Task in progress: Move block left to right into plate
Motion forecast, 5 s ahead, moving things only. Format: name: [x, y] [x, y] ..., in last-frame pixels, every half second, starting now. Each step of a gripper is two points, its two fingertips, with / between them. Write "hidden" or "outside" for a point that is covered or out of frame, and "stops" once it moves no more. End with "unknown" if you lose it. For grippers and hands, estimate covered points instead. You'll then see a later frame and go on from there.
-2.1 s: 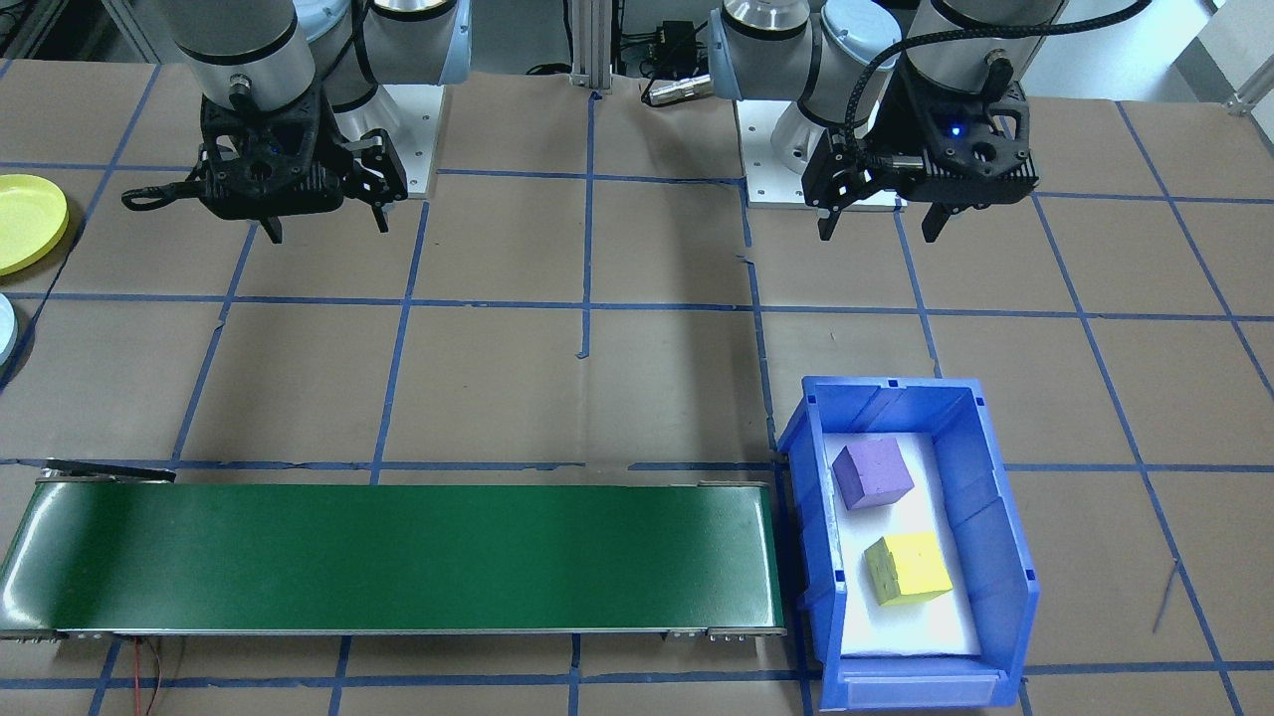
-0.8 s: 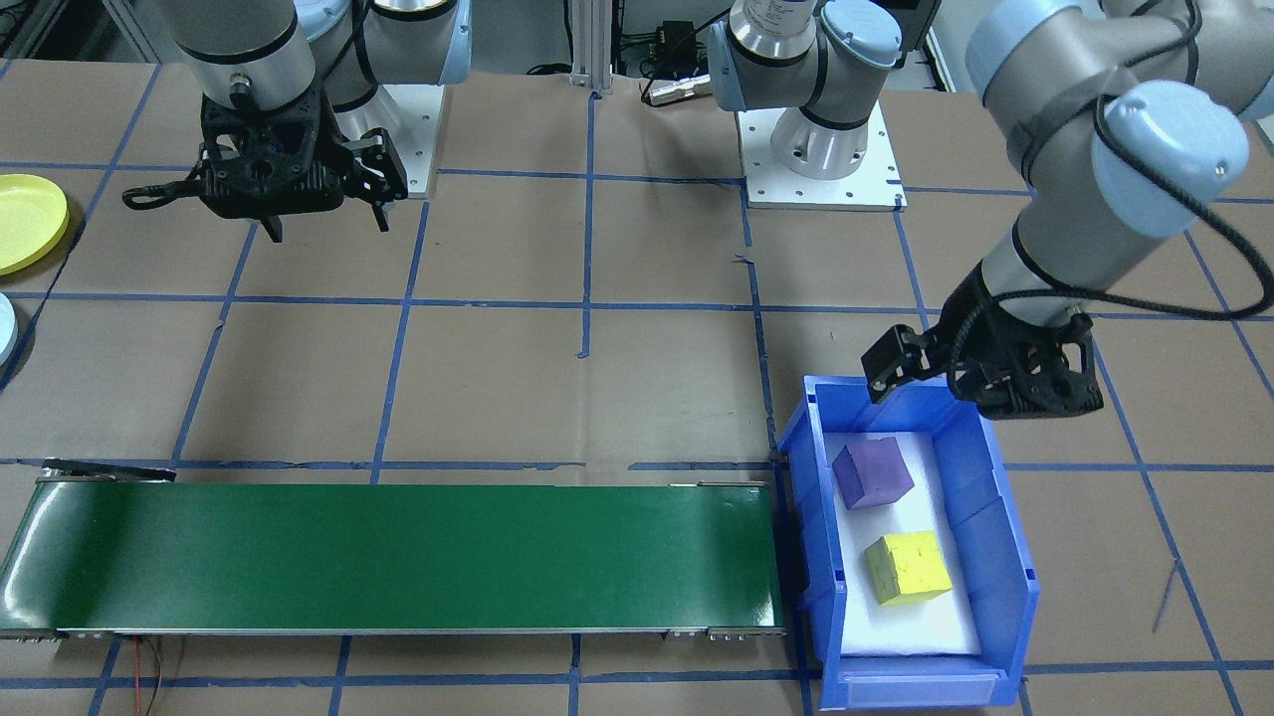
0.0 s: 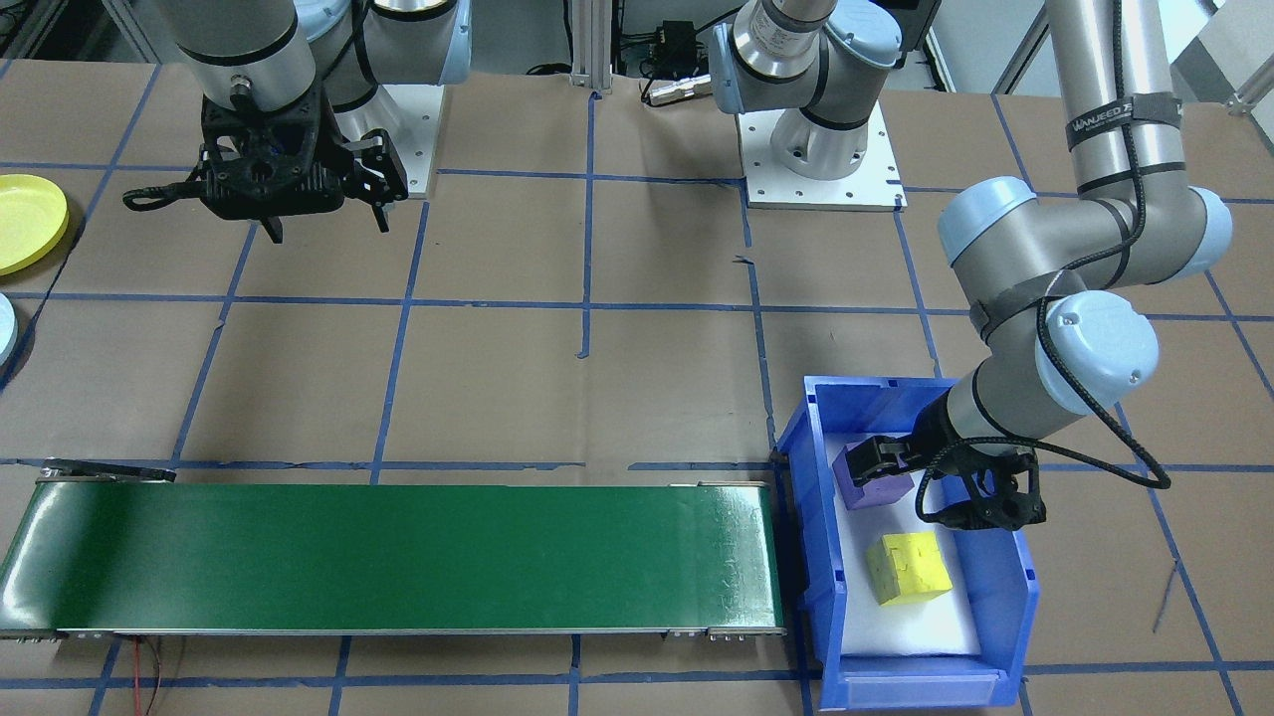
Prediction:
purple block: [872, 471] [872, 471] [845, 480] [814, 489] [774, 506] [717, 537] [682, 546] [654, 545] [623, 545] [592, 545] [562, 546]
robot's left gripper: [929, 474]/[858, 481] [890, 488]/[862, 491] [917, 485]/[886, 488] [901, 485]/[864, 487] [776, 525]/[739, 522] [759, 559]/[674, 550] [762, 546]/[674, 536] [881, 542]/[789, 544] [952, 563]/[872, 575] [934, 567]/[880, 577] [917, 573]/[884, 578]
robot's right gripper: [381, 226]/[283, 236] [381, 226]/[283, 236] [381, 226]/[283, 236] [380, 227]/[282, 237] [381, 227]/[283, 238] [382, 240]/[284, 252] [411, 350]/[319, 371] [465, 462]/[383, 487] [476, 515]/[398, 540] stops

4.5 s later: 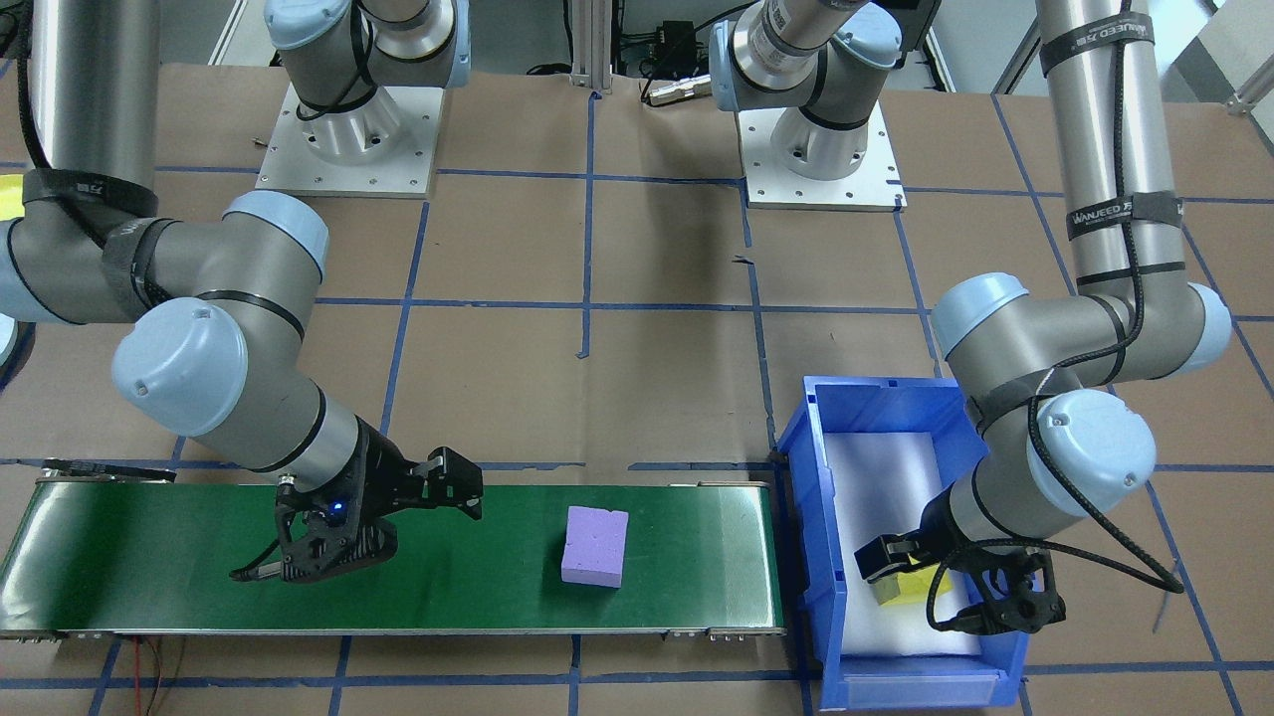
purple block: [593, 545] [563, 546] [533, 547] [503, 547] [471, 548] [438, 552] [402, 558] [310, 558] [62, 538] hidden hidden
yellow block: [908, 567] [917, 554] [925, 542] [842, 508] [767, 511] [736, 530] [728, 538] [719, 542] [706, 532] [680, 530] [651, 529]
robot's left gripper: [937, 567]/[879, 577] [916, 572]/[884, 578] [945, 552]/[909, 558] [863, 491]/[821, 492] [780, 508]/[739, 506] [751, 526]/[710, 524] [744, 545]/[705, 543] [754, 541]/[688, 538] [760, 529]/[678, 525] [799, 441]/[707, 436] [888, 303]/[792, 306]
robot's right gripper: [477, 513]/[399, 537] [477, 511]/[400, 534] [476, 520]/[399, 528] [476, 521]/[400, 526] [476, 521]/[400, 526] [477, 521]/[401, 526] [455, 534]/[417, 537] [359, 561]/[321, 566] [98, 528]/[50, 544] outside outside

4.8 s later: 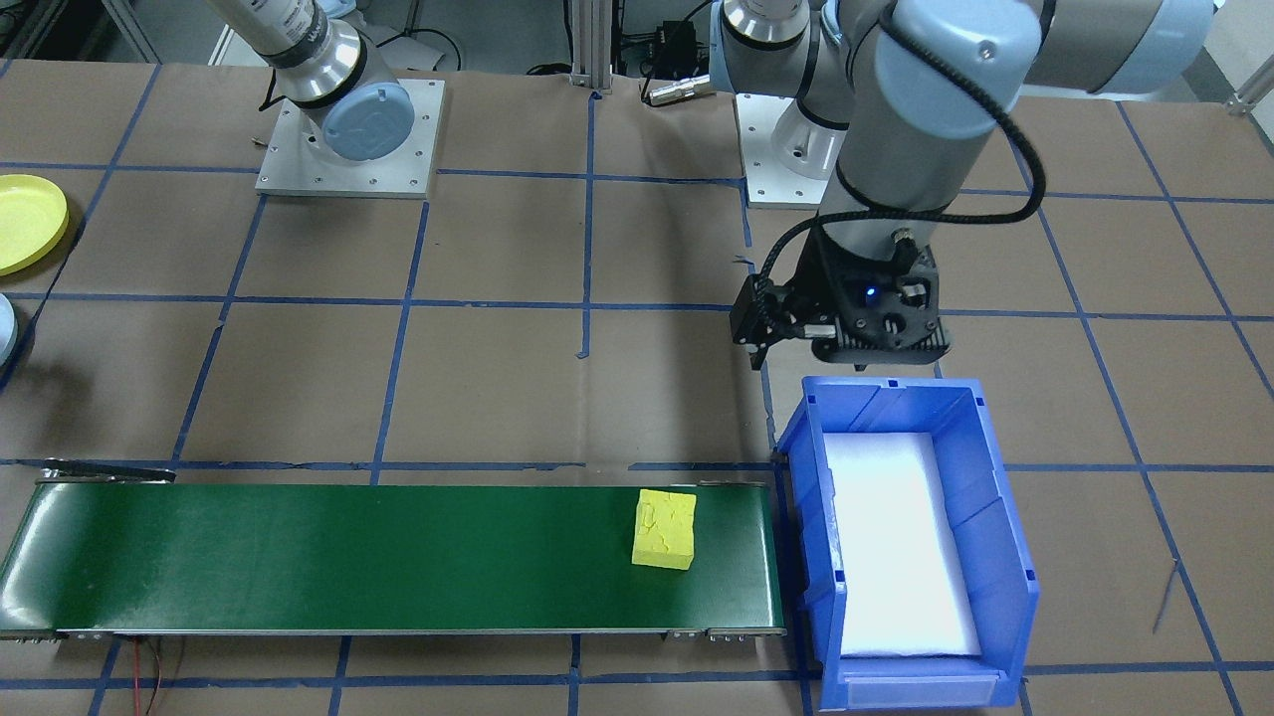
yellow block: [665, 529] [634, 529] [603, 529] [572, 529] [542, 529] [512, 529] [480, 529] [447, 529] [414, 529] [383, 530] [351, 531]
robot's left gripper: [850, 365]/[755, 364] [915, 247]/[817, 252] [923, 224]/[826, 231] [936, 226]/[838, 228] [944, 232]/[846, 234] stops
robot's right gripper: outside outside outside [50, 428]/outside [178, 487]/[87, 507] [262, 509]/[181, 521] [280, 538]/[204, 548] [306, 538]/[236, 546] [329, 528]/[259, 536] stops

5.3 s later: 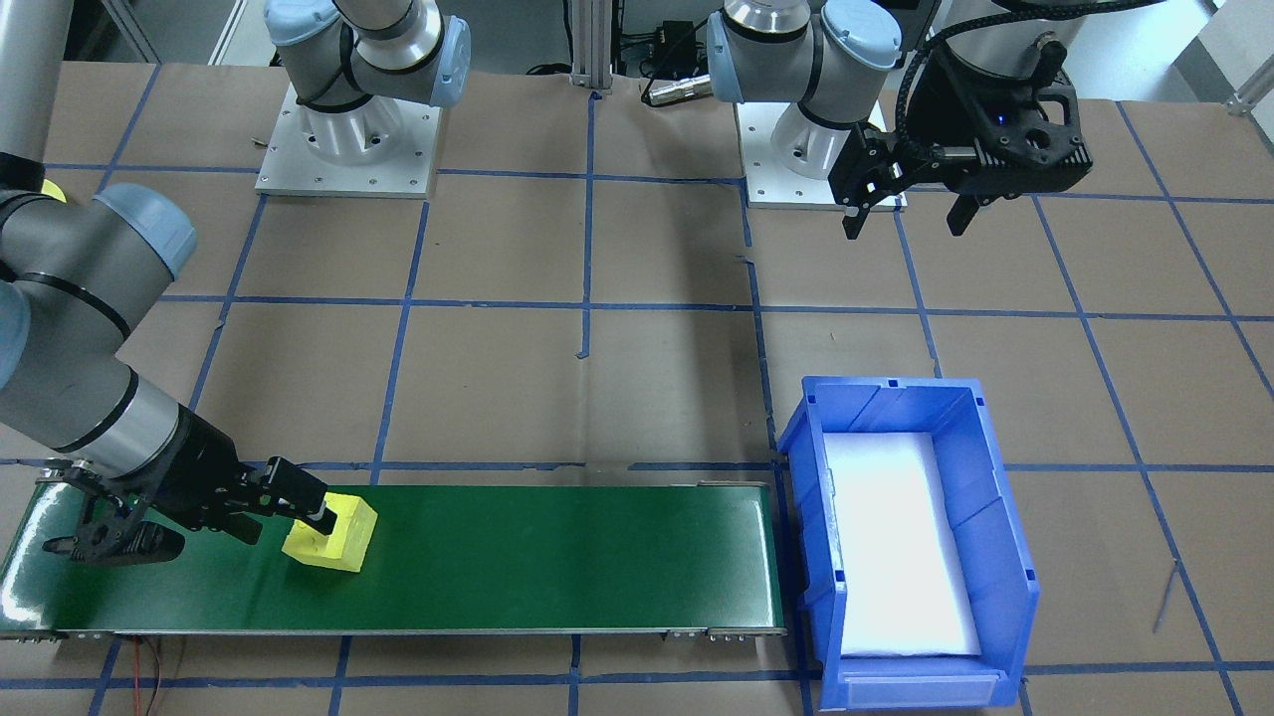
yellow block: [330, 531] [278, 527] [225, 523] [197, 521] hidden hidden hidden hidden [0, 221] hidden hidden
robot's right gripper: [332, 528]/[263, 536] [328, 532]/[276, 538] [275, 537]/[258, 540] [146, 485]/[123, 492] outside outside outside outside [3, 193]/outside outside [11, 276]/outside

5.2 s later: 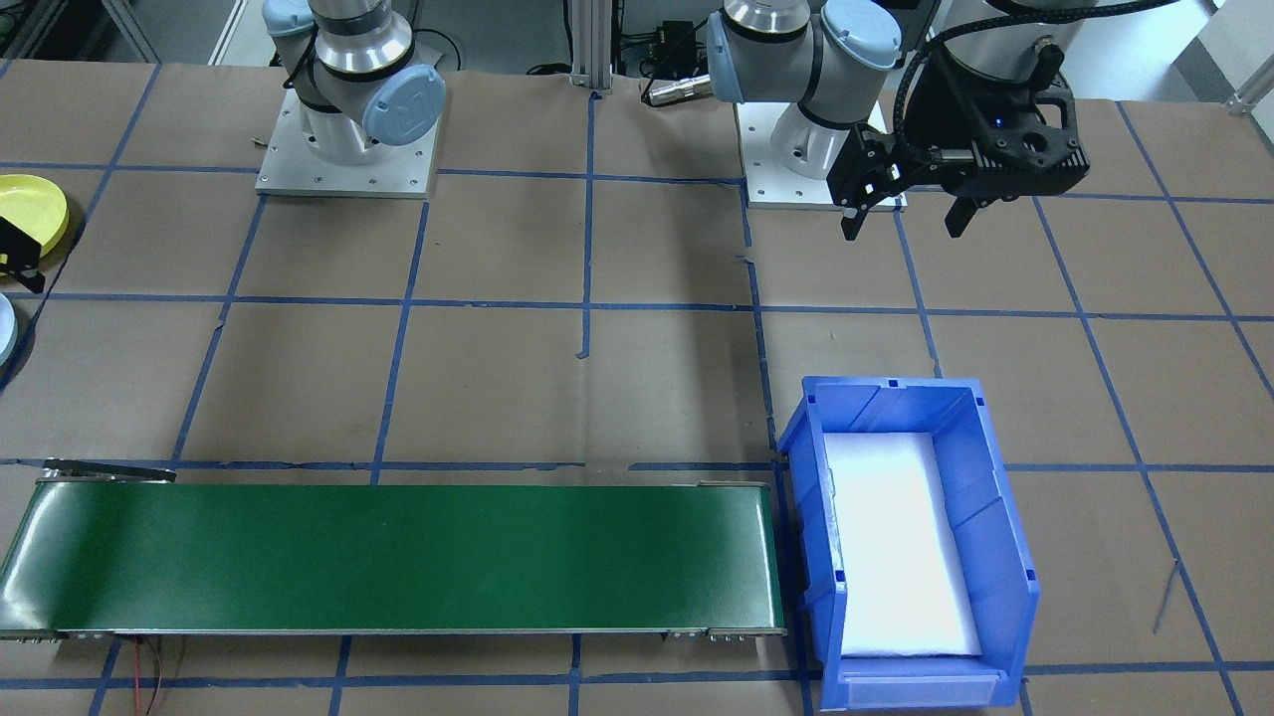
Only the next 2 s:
robot's right gripper: [44, 290]/outside [151, 281]/[50, 280] [286, 249]/[184, 242] [360, 238]/[262, 235] [365, 237]/[268, 235]

